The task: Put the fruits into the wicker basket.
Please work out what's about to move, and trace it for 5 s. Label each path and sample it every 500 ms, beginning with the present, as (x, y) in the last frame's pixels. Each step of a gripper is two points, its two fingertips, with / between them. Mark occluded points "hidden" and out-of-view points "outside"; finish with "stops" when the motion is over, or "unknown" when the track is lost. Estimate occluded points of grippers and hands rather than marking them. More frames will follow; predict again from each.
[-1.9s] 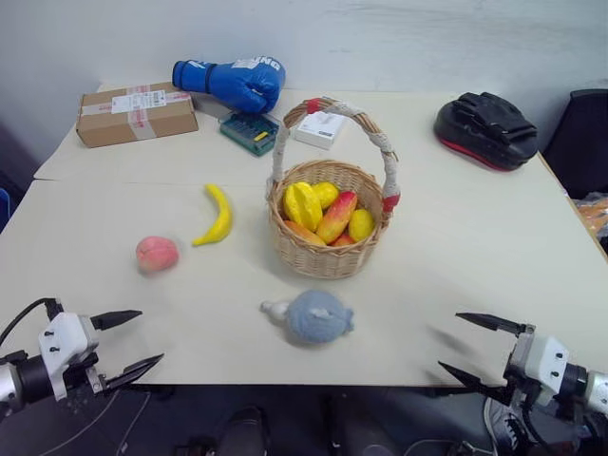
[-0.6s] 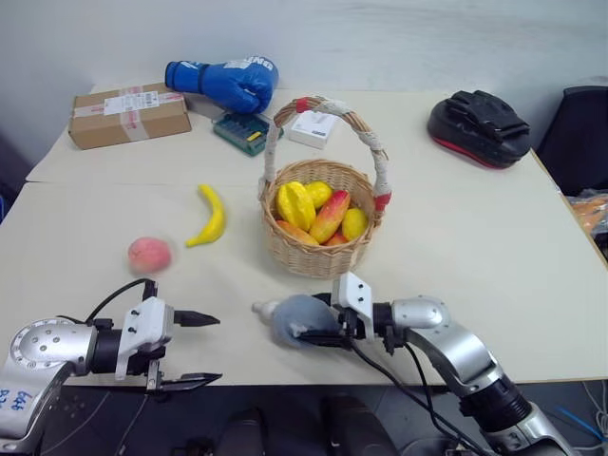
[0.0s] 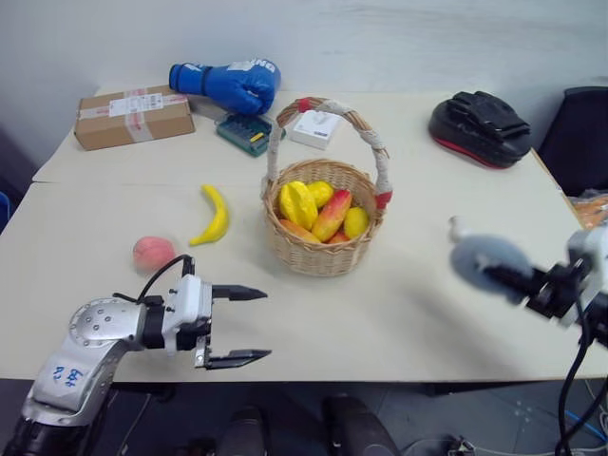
blue-grey plush toy: (488, 263) (523, 230) (505, 242) (528, 263) (538, 268) (530, 260) (538, 263) (536, 259) (526, 252) (534, 260) (535, 260)
pink peach: (154, 255) (150, 257) (138, 262) (161, 251) (169, 248) (163, 252) (155, 217) (329, 187) (339, 187) (336, 195) (332, 195)
yellow banana: (215, 218) (212, 218) (200, 221) (223, 215) (229, 213) (223, 215) (231, 213) (227, 214) stops
wicker basket: (325, 202) (323, 199) (310, 200) (335, 205) (343, 205) (335, 203) (342, 203) (340, 201) (330, 199) (338, 201) (337, 201)
left gripper: (268, 295)/(272, 351) (275, 283)/(280, 338) (183, 278)/(203, 322) (91, 270)/(128, 296) (108, 232)/(141, 259) (160, 240)/(178, 268) (157, 209)/(171, 237) (330, 180)/(335, 212) (290, 161)/(306, 206) (93, 242)/(127, 265) (168, 209)/(194, 235)
right gripper: (494, 262)/(482, 271) (524, 219)/(507, 226) (480, 248)/(456, 289) (400, 250)/(377, 302) (372, 249)/(348, 299) (384, 253)/(356, 295) (432, 228)/(395, 267) (462, 219)/(421, 255) (432, 218)/(394, 254) (376, 244)/(352, 296) (366, 254)/(346, 309)

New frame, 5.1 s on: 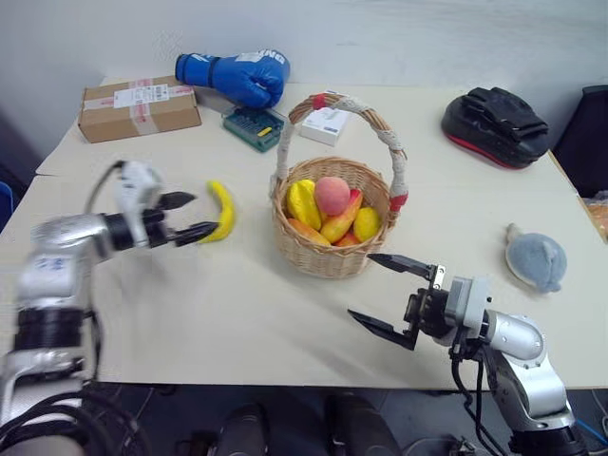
blue-grey plush toy: (535, 259) (531, 256) (533, 256) (536, 257) (539, 258) (533, 255) hidden hidden (526, 255) (521, 249) (516, 244)
pink peach: (332, 195) (331, 193) (331, 193) (332, 193) (333, 194) (331, 193) (352, 186) (387, 174) (435, 171) (438, 175) (441, 180)
yellow banana: (222, 214) (224, 212) (261, 209) (303, 207) (345, 205) (350, 210) (368, 207) (396, 201) (437, 200) (444, 202) (451, 203)
wicker basket: (336, 201) (335, 199) (336, 199) (337, 199) (339, 199) (335, 199) (356, 192) (389, 180) (434, 176) (436, 179) (437, 182)
left gripper: (197, 197)/(219, 224) (228, 217)/(249, 232) (257, 209)/(265, 227) (285, 197)/(291, 225) (313, 186)/(316, 222) (198, 212)/(213, 242) (185, 209)/(203, 242) (206, 199)/(222, 235) (227, 195)/(241, 231) (210, 235)/(225, 273) (194, 276)/(209, 315)
right gripper: (367, 256)/(347, 310) (370, 257)/(347, 311) (384, 252)/(358, 303) (400, 250)/(372, 299) (417, 248)/(387, 294) (440, 196)/(410, 235) (437, 174)/(415, 202) (445, 174)/(432, 189) (470, 179)/(463, 184) (474, 220)/(461, 246) (477, 262)/(460, 308)

